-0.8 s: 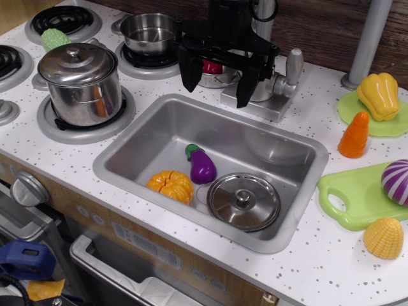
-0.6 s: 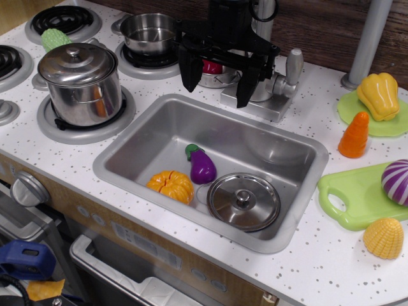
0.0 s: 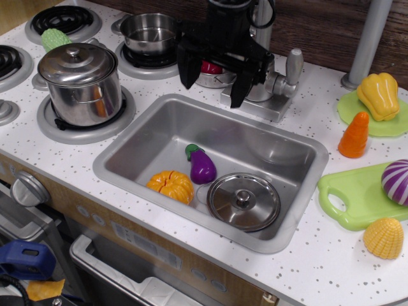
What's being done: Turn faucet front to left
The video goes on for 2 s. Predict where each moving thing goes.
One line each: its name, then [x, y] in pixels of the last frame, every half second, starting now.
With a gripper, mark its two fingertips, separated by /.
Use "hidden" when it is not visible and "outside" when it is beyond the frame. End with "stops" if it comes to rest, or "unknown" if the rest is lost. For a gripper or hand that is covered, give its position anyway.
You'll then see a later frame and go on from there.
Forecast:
grey toy faucet: [254, 42] [253, 41] [252, 38] [250, 34] [249, 31]
black robot gripper: [187, 89]/[235, 108] [194, 50]/[238, 68] [190, 40]/[225, 55] [186, 30]/[212, 42] [182, 20]/[200, 29]

